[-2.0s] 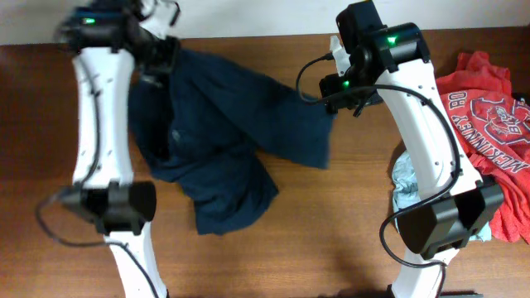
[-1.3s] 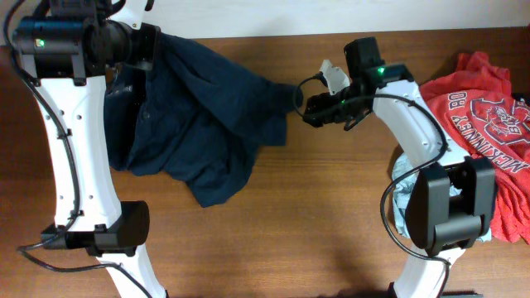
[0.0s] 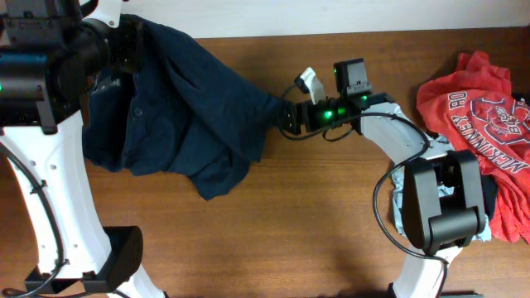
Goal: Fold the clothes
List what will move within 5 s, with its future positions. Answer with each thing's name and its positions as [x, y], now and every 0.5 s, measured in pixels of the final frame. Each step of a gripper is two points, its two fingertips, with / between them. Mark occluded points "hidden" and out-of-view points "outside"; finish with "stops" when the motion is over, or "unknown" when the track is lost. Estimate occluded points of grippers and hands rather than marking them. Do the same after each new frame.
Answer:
navy blue shorts: [177, 111] [177, 111] [177, 111] [177, 110] [177, 109] [187, 109] [226, 98] [235, 89] [230, 96] [233, 122] [248, 126]
robot's left gripper: [131, 30]/[131, 30] [131, 29]/[131, 29] [131, 28]/[131, 28] [130, 28]/[130, 28] [130, 28]/[130, 28] [134, 31]/[134, 31] [129, 23]/[129, 23] [122, 15]/[122, 15] [95, 23]/[95, 23] [74, 57]/[74, 57] [59, 118]/[59, 118]
robot's right gripper: [274, 122]/[292, 116] [273, 123]/[291, 120] [258, 136]/[273, 132] [248, 129]/[268, 125] [249, 120]/[262, 116] [275, 132]/[275, 132] [335, 93]/[335, 93] [350, 90]/[350, 90] [356, 115]/[356, 115] [374, 137]/[374, 137] [404, 165]/[404, 164]

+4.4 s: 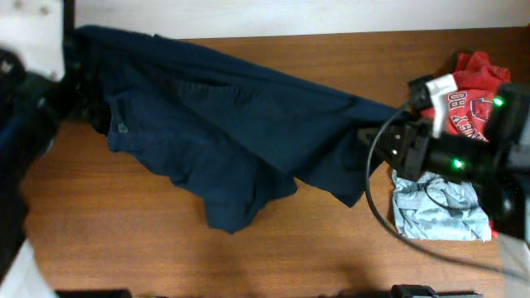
navy blue shorts: [230, 121] [245, 125] [260, 129] [272, 132] stops
robot's left gripper: [85, 46]/[85, 46] [52, 125]/[52, 125] [147, 36]/[149, 37] [135, 63]/[162, 63] [154, 81]/[173, 83] [122, 69]/[149, 77] [152, 111]/[173, 115] [169, 126]/[187, 131] [192, 137]/[199, 141] [188, 139]/[192, 141] [187, 140]/[191, 142]
robot's right gripper: [364, 132]/[364, 132] [402, 172]/[402, 172] [368, 100]/[372, 100] [347, 96]/[373, 96] [339, 99]/[369, 102] [356, 89]/[396, 80] [338, 136]/[363, 135] [326, 176]/[353, 176] [326, 176]/[353, 176] [330, 176]/[352, 176] [337, 194]/[340, 194]

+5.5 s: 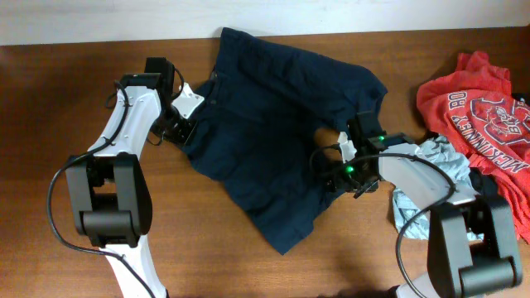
navy blue shorts: [277, 132] [275, 136] [273, 139] [271, 142] [270, 142] stops
robot's left gripper: [187, 140]/[191, 142] [186, 141]/[189, 142] [160, 149]/[161, 149] [147, 150]/[161, 150] [153, 117]/[162, 118] [193, 131]/[193, 131] [194, 133]/[194, 133] [194, 133]/[194, 133] [194, 133]/[194, 133] [194, 133]/[194, 133] [190, 113]/[193, 114]
robot's right gripper: [324, 187]/[348, 187] [342, 191]/[342, 191] [362, 185]/[362, 185] [351, 182]/[368, 184] [332, 183]/[346, 183] [308, 220]/[312, 217] [299, 240]/[300, 239] [309, 278]/[309, 277] [286, 232]/[286, 232] [297, 238]/[297, 238] [303, 253]/[304, 253]

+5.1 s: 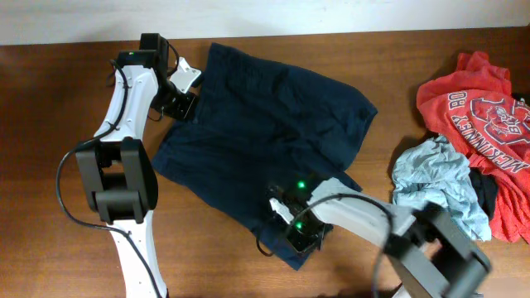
navy blue shorts: [269, 147] [269, 147] [269, 147] [269, 147] [268, 147] [243, 144] [230, 142] [238, 145] stops
robot's left gripper: [189, 114]/[195, 116] [187, 114]/[196, 117] [187, 114]/[196, 117] [188, 110]/[198, 113] [210, 103]/[210, 103] [177, 119]/[177, 119] [162, 131]/[162, 131] [171, 128]/[171, 128] [159, 127]/[159, 127] [149, 116]/[149, 116] [195, 112]/[195, 112]
robot's right gripper: [300, 251]/[301, 251] [280, 236]/[281, 236] [297, 242]/[297, 241] [297, 262]/[297, 261] [281, 217]/[281, 217] [288, 210]/[288, 210] [291, 201]/[294, 199] [292, 215]/[294, 214] [305, 230]/[305, 229] [322, 232]/[322, 232] [316, 165]/[330, 164]

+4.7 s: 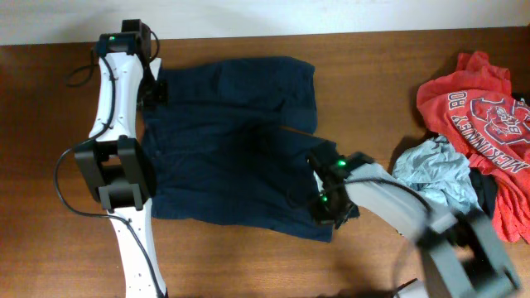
navy blue shorts: [236, 148] [236, 148] [243, 158] [258, 178] [258, 178] [257, 177] stops
robot's left gripper: [156, 109]/[156, 109] [216, 133]/[216, 133] [227, 151]/[227, 151] [254, 169]/[254, 169] [215, 106]/[215, 106] [201, 118]/[201, 118] [193, 118]/[193, 118] stops
robot's right gripper: [321, 220]/[324, 219] [315, 147]/[332, 146] [316, 144]/[333, 142] [334, 137]/[350, 138] [318, 141]/[326, 141] [324, 151]/[331, 151] [339, 127]/[342, 127] [314, 90]/[314, 90] [345, 96]/[345, 97] [345, 94]/[357, 96] [318, 91]/[333, 90]

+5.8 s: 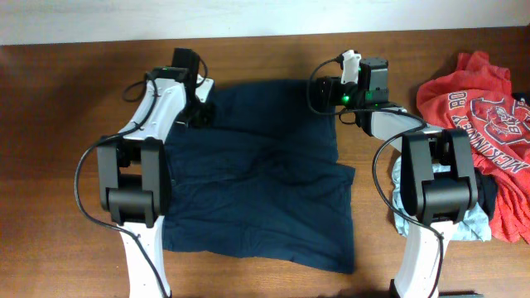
robot's left gripper: [204, 124]/[205, 124] [225, 139]/[225, 139] [225, 153]/[225, 153] [226, 152]/[226, 152] [219, 131]/[219, 131] [127, 93]/[133, 93] [188, 130]/[188, 130] [189, 146]/[189, 146] [179, 144]/[179, 144] [193, 94]/[193, 94] [175, 113]/[179, 113]
robot's right gripper: [316, 81]/[328, 80] [311, 88]/[328, 88] [322, 71]/[322, 71] [342, 57]/[353, 59] [332, 70]/[358, 73] [328, 97]/[360, 91] [281, 150]/[283, 149] [328, 148]/[329, 148] [347, 132]/[348, 132] [294, 115]/[295, 115] [325, 133]/[325, 133]

